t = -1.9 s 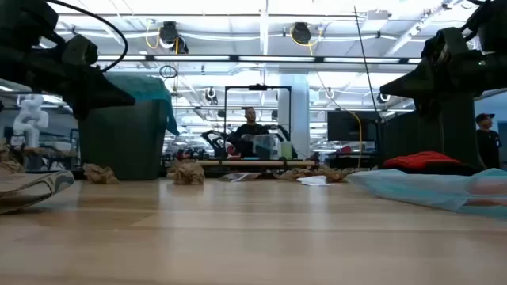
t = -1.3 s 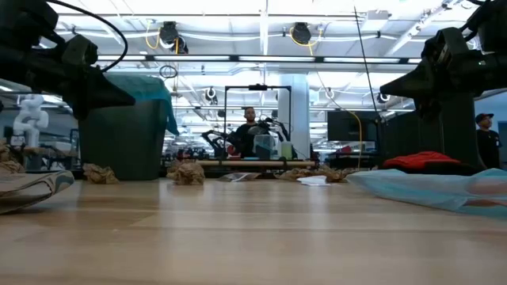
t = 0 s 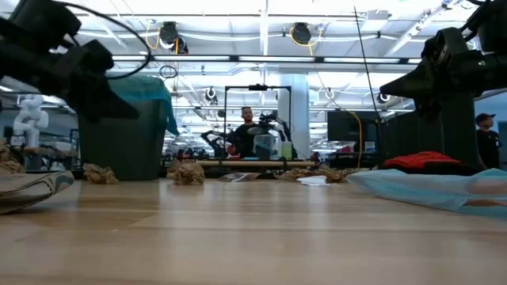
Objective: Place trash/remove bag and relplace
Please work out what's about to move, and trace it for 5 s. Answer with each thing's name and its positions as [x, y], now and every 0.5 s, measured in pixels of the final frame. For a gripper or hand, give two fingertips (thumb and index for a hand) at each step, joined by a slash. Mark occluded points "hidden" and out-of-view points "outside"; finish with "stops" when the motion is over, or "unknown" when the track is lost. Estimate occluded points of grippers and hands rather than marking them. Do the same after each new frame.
crumpled brown paper: [100, 174] [100, 174] [100, 174] [100, 174] [113, 175] [126, 142] [139, 109] [151, 76] [146, 61] hidden hidden
robot's left gripper: [139, 118]/[139, 118] [114, 147]/[114, 147] [92, 157]/[93, 159] [85, 165]/[90, 171] [103, 183]/[105, 185] [148, 150]/[148, 150] [176, 86]/[176, 86] [145, 80]/[145, 80] [141, 62]/[141, 62] [129, 83]/[129, 83] [143, 86]/[147, 90]

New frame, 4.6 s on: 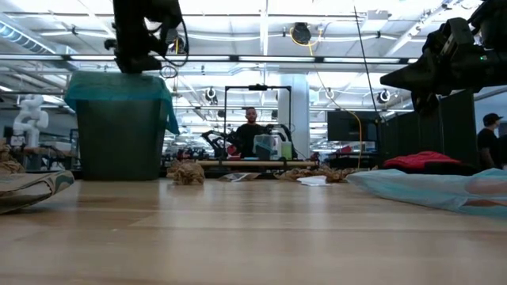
dark trash bin with teal liner: [120, 125] [120, 125] [120, 125] [120, 125] [120, 125] [120, 125] [120, 125] [120, 125] [120, 125] [126, 124] [151, 119]
crumpled brown paper: [8, 163] [8, 163] [8, 163] [8, 163] [13, 162] [40, 154] [67, 147] [142, 87] [148, 44] hidden hidden
robot's left gripper: [132, 88]/[133, 89] [144, 83]/[148, 88] [167, 47]/[170, 44] [138, 44]/[139, 33] [45, 94]/[46, 94] outside [21, 156]/[21, 156] [141, 67]/[141, 67] [129, 45]/[129, 45] [138, 89]/[139, 89] [181, 104]/[181, 104]

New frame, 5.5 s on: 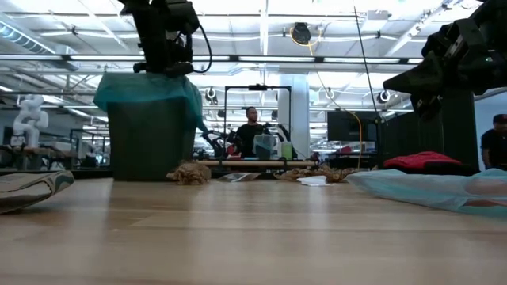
dark trash bin with teal liner: [151, 126] [151, 127] [159, 123] stops
crumpled brown paper: [199, 171] [198, 171] [207, 172] [210, 172] [210, 172] [210, 172] [210, 172] [210, 172] [210, 172] [211, 172] [246, 155]
robot's left gripper: [168, 102]/[168, 102] [170, 90]/[170, 91] [182, 92]/[182, 92] [179, 92]/[180, 91] [184, 62]/[187, 61] [187, 27]/[187, 27] [197, 39]/[197, 39] [185, 35]/[185, 35] [175, 38]/[175, 38] [173, 41]/[173, 41] [172, 42]/[172, 42]
robot's right gripper: [382, 87]/[382, 87] [382, 84]/[382, 84] [382, 83]/[382, 83] [382, 81]/[381, 82] [381, 68]/[378, 77] [360, 82]/[360, 90] [292, 96]/[293, 99] [222, 143]/[229, 140] [204, 165]/[213, 160] [213, 172]/[213, 172] [252, 157]/[252, 157]

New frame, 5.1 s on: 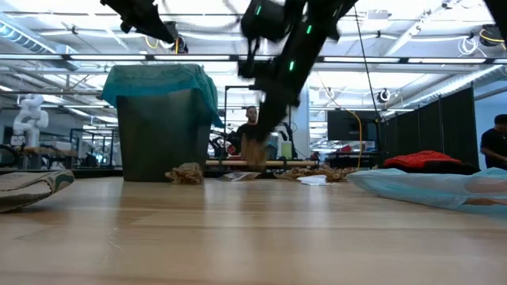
crumpled brown paper: [254, 151] [214, 44] [187, 40] hidden hidden hidden hidden hidden hidden hidden hidden
hand on the right: outside outside outside outside outside [495, 41]/[475, 36] [469, 135]/[440, 142] [432, 170]/[401, 169] [422, 154]/[383, 149] [409, 126]/[368, 117] [421, 130]/[376, 123]
robot's left gripper: [172, 42]/[172, 42] [170, 56]/[170, 56] [174, 53]/[174, 53] [174, 52]/[174, 52] [173, 54]/[173, 54] stops
robot's right gripper: [258, 139]/[258, 139] [221, 25]/[221, 25] [188, 39]/[190, 40] [211, 55]/[215, 56] [258, 144]/[256, 142] [258, 163]/[256, 157] [260, 176]/[259, 169] [256, 177]/[255, 175] [256, 176]/[254, 173] [255, 176]/[253, 170] [250, 173]/[250, 172]

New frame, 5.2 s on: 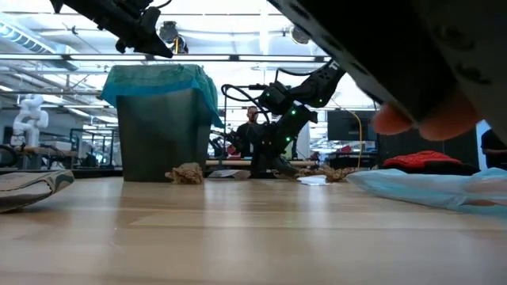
dark trash bin with teal liner: [162, 122] [162, 122] [162, 122] [162, 122] [162, 122] [162, 122] [162, 122] [163, 122] [176, 121] [197, 121] [215, 121]
flat shiny wrapper: [230, 174] [242, 148] [233, 53] [199, 18] hidden hidden hidden hidden hidden hidden hidden
crumpled brown paper: [296, 174] [296, 174] [296, 174] [296, 174] [296, 174] [296, 174] [296, 174] [299, 173] [303, 161] [279, 105] [244, 40]
hand on the right: [426, 131]/[379, 125] [452, 9]/[431, 8] outside outside outside outside outside outside outside outside outside
robot's left gripper: [171, 56]/[171, 56] [171, 56]/[171, 56] [171, 55]/[171, 55] [175, 41]/[175, 41] [168, 37]/[168, 37] [160, 46]/[160, 46] [154, 57]/[154, 57] [141, 80]/[141, 80] [158, 90]/[158, 90] [177, 93]/[177, 93] [192, 97]/[192, 97]
robot's right gripper: [251, 172]/[251, 172] [259, 148]/[259, 148] [254, 66]/[254, 66] [213, 28]/[213, 28] [200, 53]/[203, 53] [253, 88]/[253, 89] [294, 154]/[297, 155] [297, 173]/[301, 172] [304, 170]/[304, 170] [282, 98]/[282, 98] [238, 46]/[239, 47]

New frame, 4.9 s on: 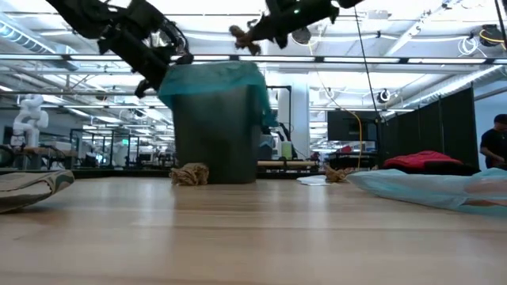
crumpled brown paper: [334, 174] [334, 174] [334, 174] [334, 174] [334, 174] [340, 168] [323, 113] [288, 73] [250, 62] [227, 56] hidden
robot's left gripper: [190, 98]/[190, 98] [194, 96]/[194, 96] [193, 67]/[195, 66] [184, 61]/[186, 60] [184, 62]/[186, 61] [183, 64]/[185, 63] [183, 63]/[185, 62] [183, 63]/[186, 62] [183, 64]/[185, 63] [188, 57]/[190, 56] [188, 54]/[187, 53]
robot's right gripper: [242, 41]/[242, 41] [237, 43]/[243, 50] [293, 80]/[294, 86] [332, 162]/[336, 161] [337, 175]/[343, 173] [345, 182]/[345, 182] [329, 124]/[329, 124] [278, 37]/[278, 37] [241, 49]/[241, 49] [233, 50]/[237, 54] [263, 29]/[266, 36]

